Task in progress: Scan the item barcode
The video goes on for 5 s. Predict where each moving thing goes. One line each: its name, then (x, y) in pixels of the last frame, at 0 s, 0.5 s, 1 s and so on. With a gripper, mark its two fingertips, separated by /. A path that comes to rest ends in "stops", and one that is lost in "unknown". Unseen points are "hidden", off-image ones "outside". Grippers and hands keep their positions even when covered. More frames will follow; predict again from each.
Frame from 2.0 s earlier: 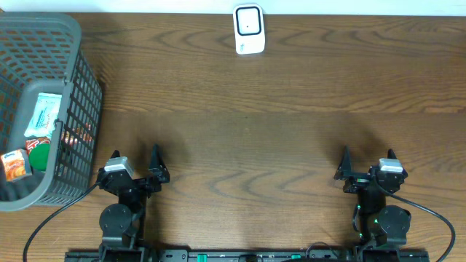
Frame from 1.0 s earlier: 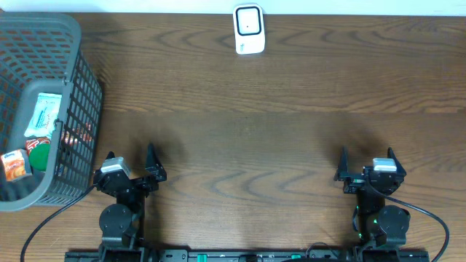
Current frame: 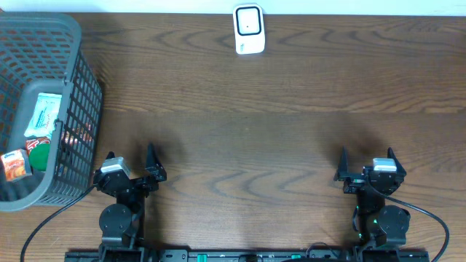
robot's left gripper: (112, 153)/(149, 146) (112, 153)/(149, 146) (112, 153)/(149, 146) (112, 153)/(149, 146) (132, 150)/(169, 151) (126, 130)/(168, 134) (131, 129)/(173, 132) (32, 91)/(95, 78) outside/(8, 78) outside outside/(19, 127)

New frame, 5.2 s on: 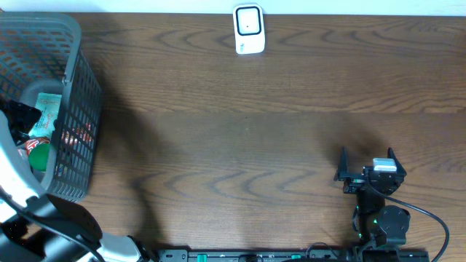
robot's left gripper: outside/(26, 129) (18, 165)/(43, 135) (29, 178)/(52, 147) (47, 179)/(65, 150) (49, 174)/(63, 153) (16, 156)/(29, 131) (5, 112)/(20, 86) (143, 93)/(163, 79) (199, 128)/(217, 110) (213, 148)/(221, 127) (218, 156)/(233, 127)

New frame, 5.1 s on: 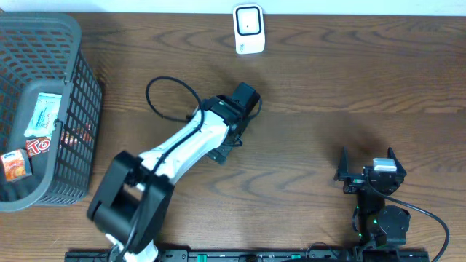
robot's left gripper: (216, 151)/(235, 124) (196, 118)/(234, 126) (204, 121)/(230, 145) (206, 126)/(230, 148) (208, 131)/(229, 144) (208, 136)/(231, 135) (199, 134)/(232, 126) (88, 87)/(130, 63) outside/(5, 105) (24, 152)/(42, 118) (44, 154)/(58, 124)

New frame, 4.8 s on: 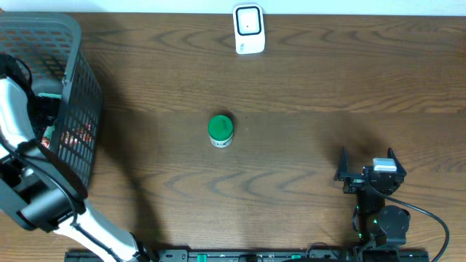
red candy bar: (59, 141) (59, 141) (58, 147) (69, 129) (82, 104) (138, 102) (223, 115) (273, 130) (269, 146) stops
robot's left gripper: (38, 152)/(53, 121) (52, 157)/(65, 129) (62, 150)/(63, 149) (38, 136)/(38, 134) (44, 106)/(45, 104) (180, 87)/(181, 87) (268, 111)/(269, 111) (270, 139)/(273, 139) (252, 130)/(282, 129) (144, 82)/(193, 76) outside/(21, 92)

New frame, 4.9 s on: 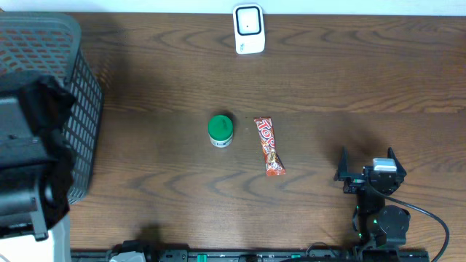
pale teal wipes packet: hidden hidden (44, 115) (44, 115) (44, 115) (44, 115) (48, 100) (53, 124) (58, 154) stops
robot's left gripper: (1, 129)/(39, 86) outside/(2, 109) (13, 139)/(21, 100) (30, 135)/(38, 100) (42, 144)/(48, 112) (44, 137)/(49, 106) (59, 119)/(59, 118) (56, 118)/(56, 117) (9, 112)/(10, 111) (16, 152)/(18, 113) (44, 168)/(43, 132)

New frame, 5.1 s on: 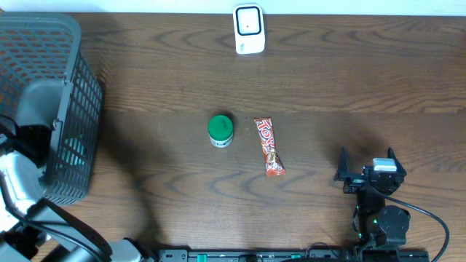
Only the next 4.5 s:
pale teal wipes packet: (58, 154) (58, 154) (57, 155) (25, 132) (78, 94) (178, 111) (169, 130) (173, 141) (213, 157) (258, 160)
robot's left gripper: (49, 172)/(48, 136) (62, 181)/(62, 147) (59, 158)/(59, 156) (16, 138)/(16, 135) (85, 96)/(86, 95) (174, 118)/(176, 117) (166, 130)/(168, 130) (164, 142)/(166, 141) (212, 167)/(214, 166) (252, 161)/(254, 162)

